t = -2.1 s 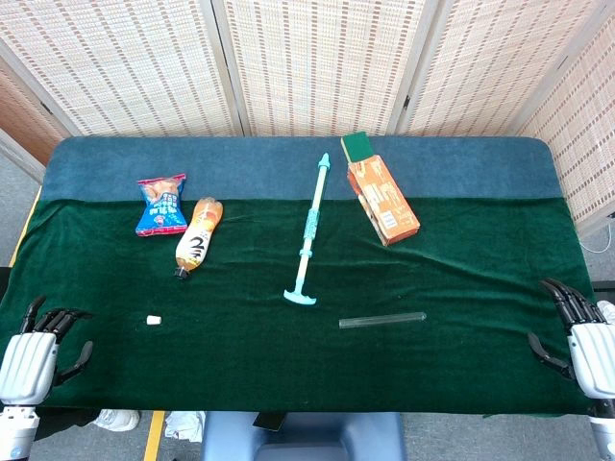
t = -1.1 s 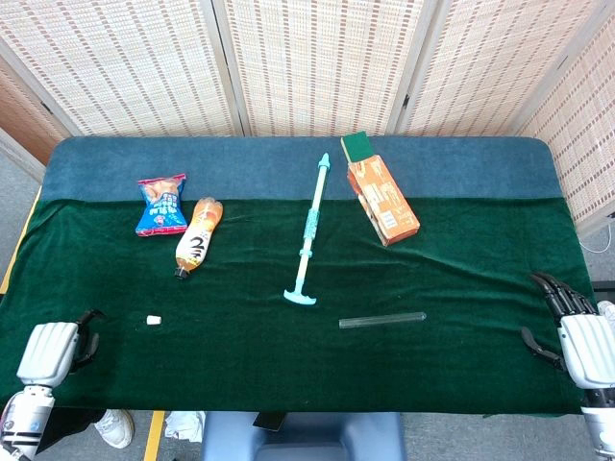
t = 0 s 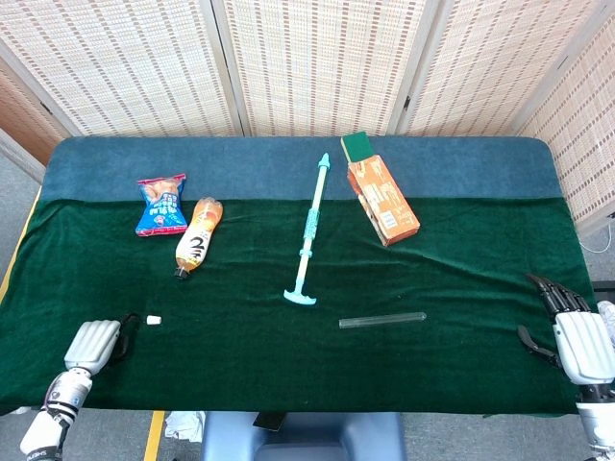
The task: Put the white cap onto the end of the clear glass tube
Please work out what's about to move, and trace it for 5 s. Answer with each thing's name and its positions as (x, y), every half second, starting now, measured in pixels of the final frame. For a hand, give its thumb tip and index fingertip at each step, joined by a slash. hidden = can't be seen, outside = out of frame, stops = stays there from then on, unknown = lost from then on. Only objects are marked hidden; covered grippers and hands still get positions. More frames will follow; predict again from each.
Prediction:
left robot hand: (127, 337)/(140, 319) (140, 337)/(153, 317) (148, 337)/(161, 318) (150, 336)/(160, 313) (157, 331)/(161, 307) (165, 328)/(167, 309) (165, 328)/(168, 311) (165, 327)/(168, 312) (165, 327)/(168, 313) (164, 323)/(167, 310) (156, 314)/(158, 299)
right robot hand: (520, 327)/(527, 275) (523, 327)/(530, 275) (525, 327)/(533, 275) (525, 327)/(534, 275) (526, 327)/(534, 276) (526, 328)/(534, 276) (526, 328)/(534, 276) (526, 328)/(534, 277) (526, 328)/(534, 277) (522, 329)/(529, 278) (479, 326)/(473, 286)

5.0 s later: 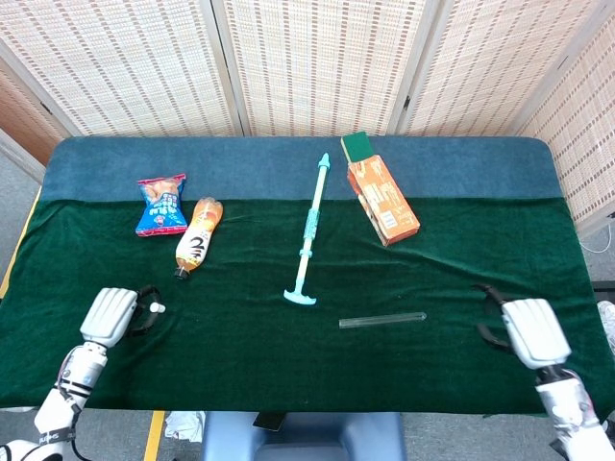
white cap: (158, 308) (150, 314) (150, 317) (150, 319) (150, 319) (148, 319) (147, 297) (163, 284) (188, 292) (203, 298) (208, 300)
clear glass tube: (382, 320) (382, 320) (382, 320) (382, 320) (382, 319) (381, 319) (357, 312) (313, 304) (283, 303) (270, 302) (269, 301)
left robot hand: (156, 314)/(158, 299) (149, 320)/(150, 304) (149, 323)/(151, 307) (149, 325)/(150, 309) (148, 325)/(150, 310) (146, 325)/(148, 309) (144, 303)/(146, 288) (158, 289)/(161, 275) (183, 298)/(186, 284) (198, 305)/(201, 291) (204, 307)/(206, 292)
right robot hand: (479, 326)/(473, 286) (413, 326)/(406, 299) (390, 326)/(380, 302) (389, 326)/(378, 303) (388, 325)/(377, 304) (387, 325)/(377, 306) (362, 318)/(357, 299) (315, 310)/(311, 292) (283, 309)/(278, 293) (269, 308)/(265, 293) (267, 307)/(264, 293)

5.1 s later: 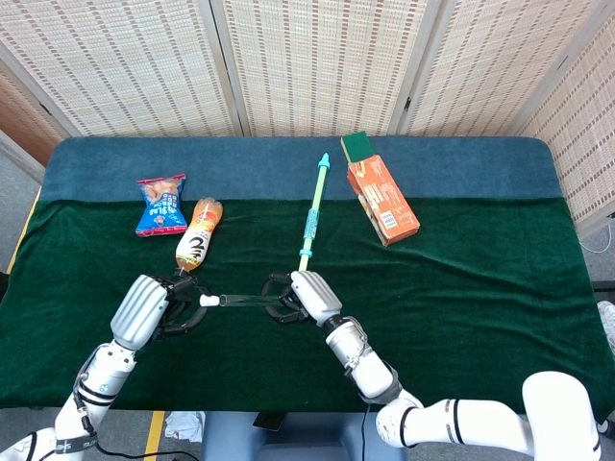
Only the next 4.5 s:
white cap: (209, 301) (211, 300) (214, 299) (215, 299) (216, 298) (231, 307) (249, 322) (263, 334) (264, 322) (264, 322)
clear glass tube: (269, 301) (268, 301) (266, 300) (265, 300) (265, 300) (278, 306) (292, 315) (304, 326) (306, 310) (306, 310)
left robot hand: (205, 307)/(208, 292) (206, 307)/(210, 292) (209, 305)/(212, 291) (211, 305)/(214, 291) (210, 304)/(215, 288) (195, 309)/(197, 263) (178, 313)/(175, 247) (164, 311)/(160, 247) (148, 305)/(141, 241) (89, 311)/(77, 254)
right robot hand: (266, 307)/(263, 293) (265, 307)/(262, 293) (263, 307)/(259, 293) (260, 306)/(257, 293) (261, 307)/(257, 294) (280, 311)/(275, 296) (300, 320)/(294, 304) (312, 329)/(307, 315) (326, 313)/(315, 289) (458, 290)/(450, 251)

